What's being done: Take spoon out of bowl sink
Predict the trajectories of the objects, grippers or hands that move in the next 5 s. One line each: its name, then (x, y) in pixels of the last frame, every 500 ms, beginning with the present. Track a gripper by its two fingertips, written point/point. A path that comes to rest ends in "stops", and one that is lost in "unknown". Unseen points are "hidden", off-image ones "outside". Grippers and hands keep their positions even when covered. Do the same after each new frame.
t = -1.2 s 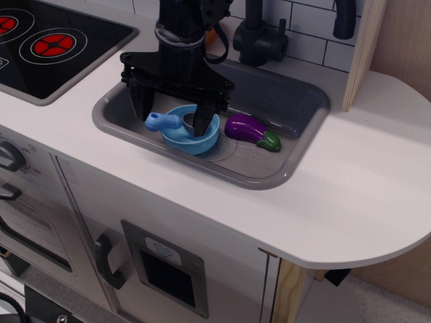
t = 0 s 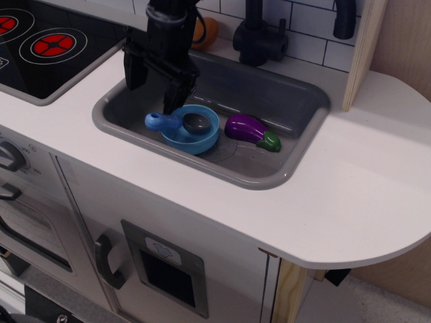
spoon with blue handle and gray scoop: (177, 122) (177, 122) (177, 122) (177, 120) (168, 93) (190, 112) (212, 132) (234, 146) (250, 153) stops
black robot gripper: (133, 89)/(169, 113) (136, 100)/(167, 125) (140, 112)/(164, 131) (144, 116)/(161, 129) (134, 92)/(152, 103) (158, 117)/(180, 127) (182, 142)/(207, 151) (205, 158)/(232, 168) (216, 164)/(248, 175) (210, 162)/(255, 176) (194, 141)/(248, 155)

